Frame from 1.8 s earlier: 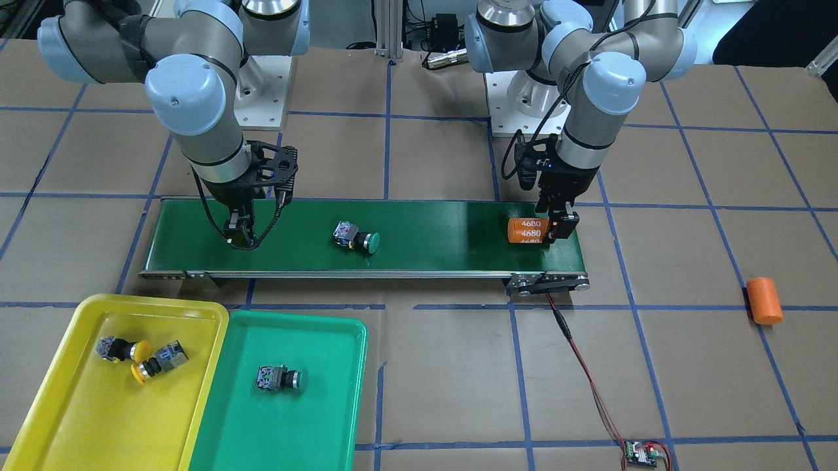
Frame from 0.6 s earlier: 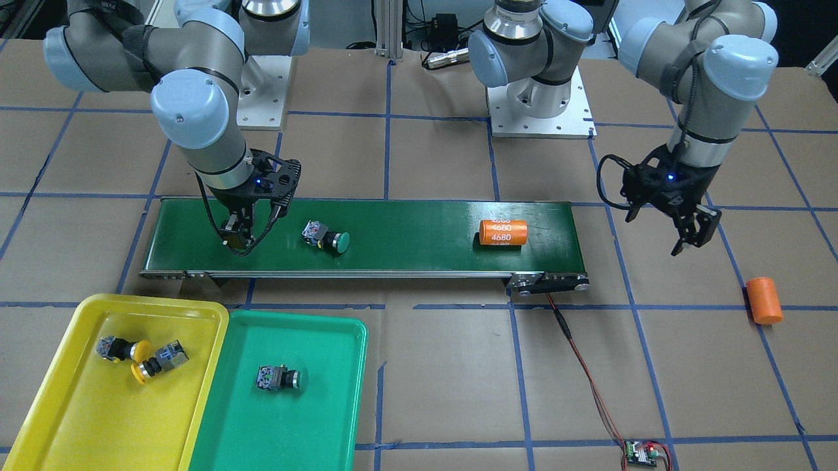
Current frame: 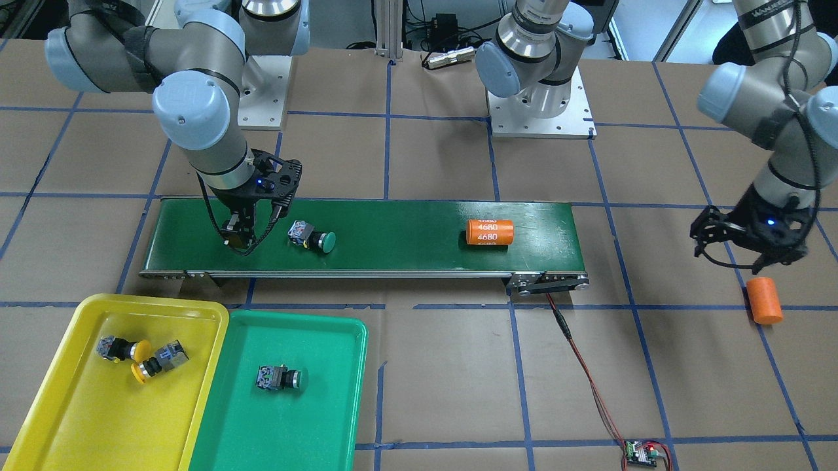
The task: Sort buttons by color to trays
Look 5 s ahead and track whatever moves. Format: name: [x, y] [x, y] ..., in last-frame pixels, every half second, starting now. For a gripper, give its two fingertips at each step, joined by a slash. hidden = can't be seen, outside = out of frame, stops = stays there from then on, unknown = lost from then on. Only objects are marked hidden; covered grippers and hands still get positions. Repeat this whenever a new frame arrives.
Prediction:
green push button: [310, 238] [299, 238] [287, 237] [276, 237] [267, 238] [260, 251] [254, 291] [248, 331] [244, 361] stops
orange cylinder marked 4680: [490, 233] [478, 233] [466, 233] [454, 233] [443, 233] [431, 233] [419, 232] [407, 232] [395, 232] [383, 232] [372, 232]
plain orange cylinder: [763, 300] [764, 300] [765, 301] [766, 302] [737, 280] [697, 259] [636, 247] [576, 235] [527, 224] [520, 221] [512, 226]
robot's left gripper: [747, 271]/[695, 254] [799, 292]/[750, 281] [793, 296]/[748, 289] [774, 297]/[750, 293] [769, 288]/[744, 277] [700, 259]/[680, 240] [607, 248]/[598, 228] [554, 242]/[550, 222] [541, 238]/[538, 219] [536, 237]/[531, 214] [543, 244]/[534, 208]
robot's right gripper: [270, 198]/[254, 241] [272, 197]/[256, 239] [275, 198]/[257, 239] [276, 202]/[259, 241] [269, 214]/[261, 234] [243, 235]/[235, 254] [206, 299]/[199, 322] [220, 349]/[215, 378] [216, 302]/[205, 356] [196, 204]/[183, 258] [189, 138]/[153, 187]

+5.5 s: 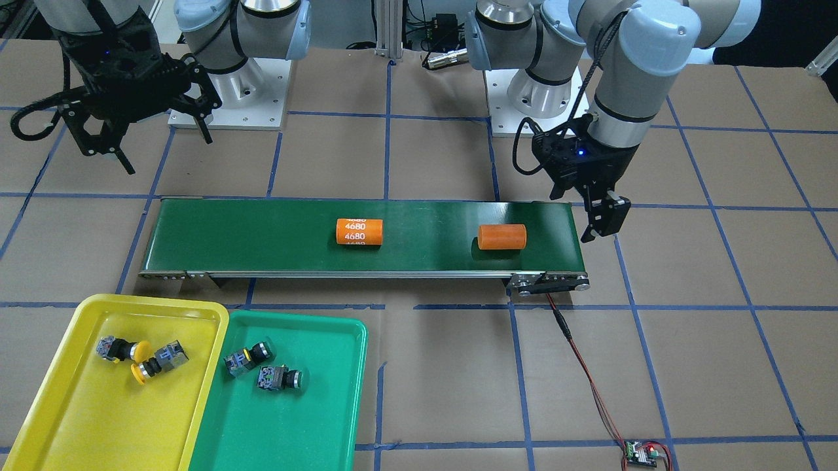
orange cylinder marked 4680: [359, 232] [347, 232] [335, 232] [322, 232] [310, 232] [298, 232] [285, 232] [272, 231] [260, 230] [247, 230] [235, 230]
plain orange cylinder: [501, 237] [490, 236] [478, 235] [467, 235] [455, 235] [443, 235] [430, 234] [418, 234] [406, 234] [394, 234] [381, 234]
robot's left gripper: [583, 239]/[555, 200] [604, 222]/[554, 194] [583, 189]/[529, 176] [580, 174]/[526, 165] [588, 163]/[532, 155] [620, 173]/[560, 168] [626, 194]/[563, 188] [610, 189]/[548, 181] [600, 185]/[539, 177] [602, 190]/[541, 187] [604, 192]/[542, 191]
robot's right gripper: [205, 141]/[135, 170] [222, 137]/[152, 143] [219, 142]/[151, 139] [217, 146]/[147, 144] [212, 160]/[142, 158] [205, 175]/[134, 172] stops

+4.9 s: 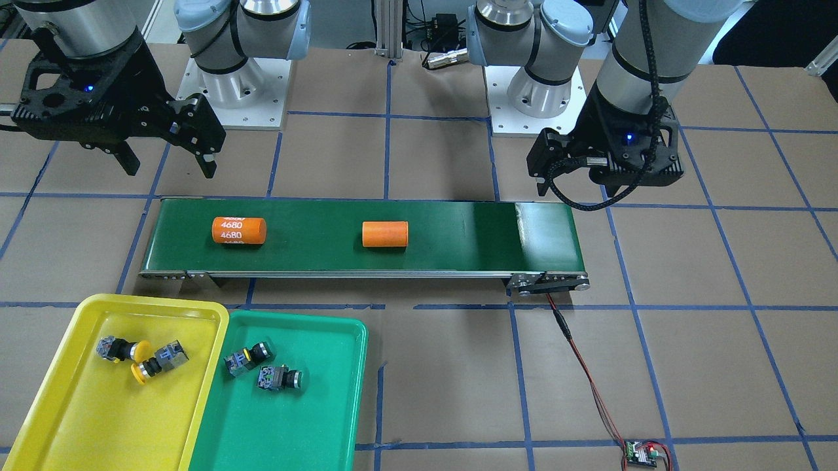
orange cylinder marked 4680: [238, 230] [226, 230] [213, 230] [199, 230] [187, 230] [174, 230] [161, 230] [145, 230] [98, 243] stops
plain orange cylinder: [385, 234] [373, 234] [361, 234] [347, 234] [335, 234] [322, 234] [311, 233] [299, 233] [287, 233] [275, 233] [262, 233]

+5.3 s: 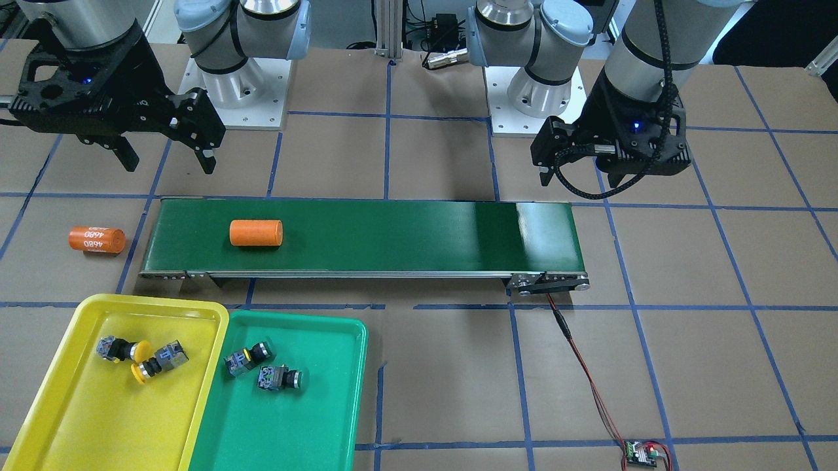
plain orange cylinder: [255, 233] [244, 233] [232, 233] [221, 233] [209, 233] [197, 232] [185, 232] [172, 233] [158, 236] [144, 240] [135, 242]

